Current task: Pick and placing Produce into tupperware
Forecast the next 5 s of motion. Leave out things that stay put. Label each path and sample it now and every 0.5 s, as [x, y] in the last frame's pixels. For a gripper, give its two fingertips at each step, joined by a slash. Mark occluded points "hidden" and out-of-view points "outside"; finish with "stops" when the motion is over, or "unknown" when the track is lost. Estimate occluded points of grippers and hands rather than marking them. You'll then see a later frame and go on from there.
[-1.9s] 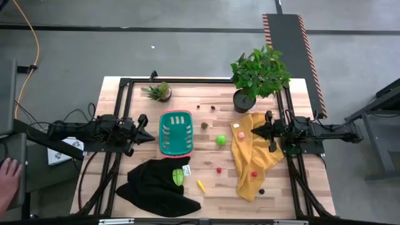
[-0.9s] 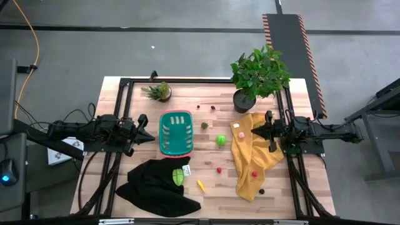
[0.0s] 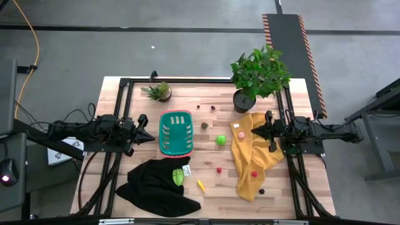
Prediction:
robot's right gripper: [250, 131]/[250, 131] [250, 131]/[250, 131] [250, 131]/[250, 131] [250, 131]/[250, 131] [250, 131]/[250, 131] [252, 128]/[252, 128] [257, 118]/[257, 118] [279, 109]/[279, 109] [296, 103]/[296, 103] [286, 101]/[286, 101] [280, 115]/[280, 115]

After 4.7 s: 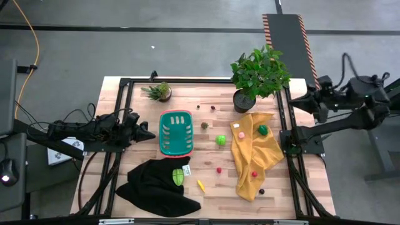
robot's right gripper: [284, 104]/[284, 104] [277, 119]/[277, 119] [269, 139]/[269, 139] [267, 161]/[267, 161] [260, 173]/[260, 173] [258, 173]/[259, 173] [255, 175]/[260, 175] [250, 173]/[255, 173] [254, 172]/[258, 173] [262, 163]/[266, 163] [257, 166]/[261, 167]

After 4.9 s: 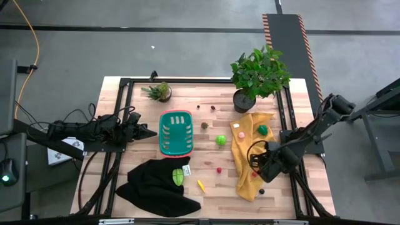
robot's right gripper: [259, 165]/[264, 166] [253, 173]/[257, 174] [254, 175]/[258, 176] [252, 174]/[258, 175] [252, 174]/[258, 175] [251, 175]/[258, 176] [252, 175]/[256, 176] [252, 175]/[256, 176] [246, 169]/[250, 170] [234, 165]/[238, 165] [219, 153]/[222, 152]

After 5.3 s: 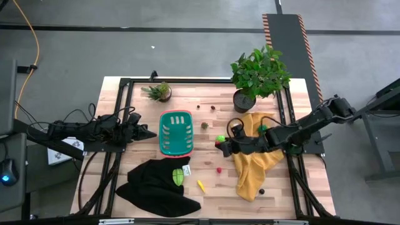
red strawberry: [217, 143] [213, 132] [212, 128] [207, 128] [203, 128] [200, 127] stops
robot's left gripper: [156, 136]/[156, 136] [157, 137]/[157, 137] [161, 133]/[160, 135] [174, 139]/[173, 140] [180, 138]/[180, 140] [190, 140]/[190, 142] [194, 140]/[194, 141] [195, 136]/[195, 137] [195, 136]/[195, 137] [200, 140]/[200, 141] [200, 139]/[201, 140]
robot's right gripper: [215, 143]/[217, 142] [211, 133]/[213, 132] [209, 130]/[211, 129] [207, 129]/[209, 128] [200, 131]/[202, 130] [198, 129]/[200, 128] stops

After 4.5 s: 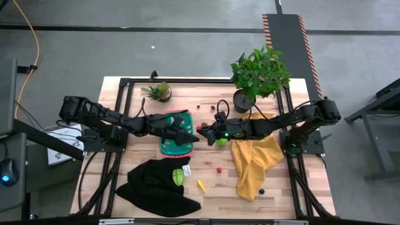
red strawberry: [199, 128] [199, 128] [199, 128] [199, 129] [199, 129] [199, 129] [198, 130] [194, 129] [183, 125] [176, 126] [180, 131]
robot's left gripper: [200, 140]/[200, 141] [200, 139]/[201, 140] [200, 138]/[201, 139] [200, 139]/[200, 139] [200, 138]/[200, 138] [200, 139]/[200, 139] [200, 141]/[200, 141] [196, 137]/[196, 137] [181, 133]/[181, 133] [173, 135]/[173, 135] [172, 133]/[173, 134]

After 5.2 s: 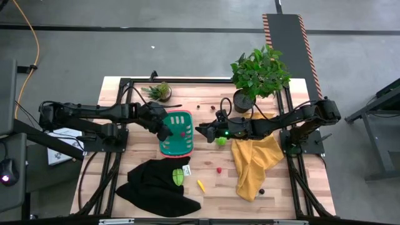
red strawberry: [183, 134] [180, 129] [176, 124] stops
robot's left gripper: [172, 133]/[173, 134] [171, 132]/[174, 135] [173, 139]/[174, 141] [173, 140]/[172, 142] [162, 136]/[161, 138] [159, 137]/[158, 139] [158, 137]/[156, 139] [156, 135]/[155, 137] stops
robot's right gripper: [195, 128]/[199, 125] [195, 131]/[198, 128] [203, 136]/[206, 133] [215, 151]/[219, 147] [225, 163]/[230, 161] [226, 162]/[233, 158] [221, 167]/[228, 164] [216, 172]/[223, 169] stops

